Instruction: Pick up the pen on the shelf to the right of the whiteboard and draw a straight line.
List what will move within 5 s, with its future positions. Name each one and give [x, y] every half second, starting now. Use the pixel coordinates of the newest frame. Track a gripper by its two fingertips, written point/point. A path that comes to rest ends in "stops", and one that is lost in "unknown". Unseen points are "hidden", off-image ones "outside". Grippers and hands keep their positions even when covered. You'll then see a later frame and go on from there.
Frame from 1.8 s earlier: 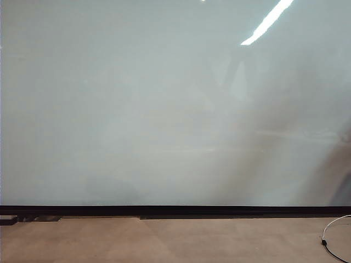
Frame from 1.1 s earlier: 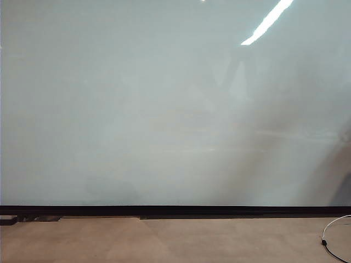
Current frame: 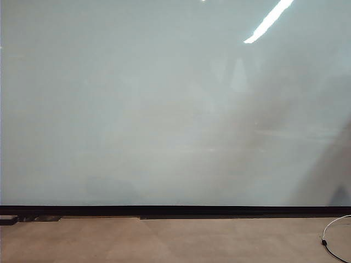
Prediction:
white marker pen: hidden hidden hidden hidden [237, 106] [185, 106] [146, 109] [139, 110] [142, 110] [148, 112] [184, 113]
robot's right gripper: outside outside outside outside [285, 76]/[291, 77] [168, 99]/[173, 100] [150, 107]/[154, 108] [145, 107]/[149, 108] [149, 107]/[153, 108] [155, 108]/[159, 108] [191, 109]/[195, 110]

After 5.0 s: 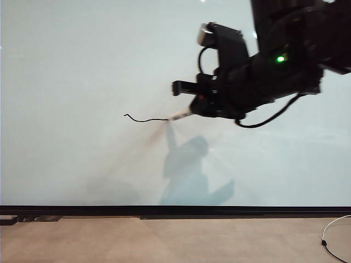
white marker pen: [186, 113] [249, 107] [280, 103] [325, 74] [347, 65] hidden hidden hidden hidden hidden hidden
robot's right gripper: [193, 109]/[197, 109] [253, 102]/[257, 102] [289, 98]/[294, 98] [336, 67]/[341, 66] outside outside outside outside outside outside outside

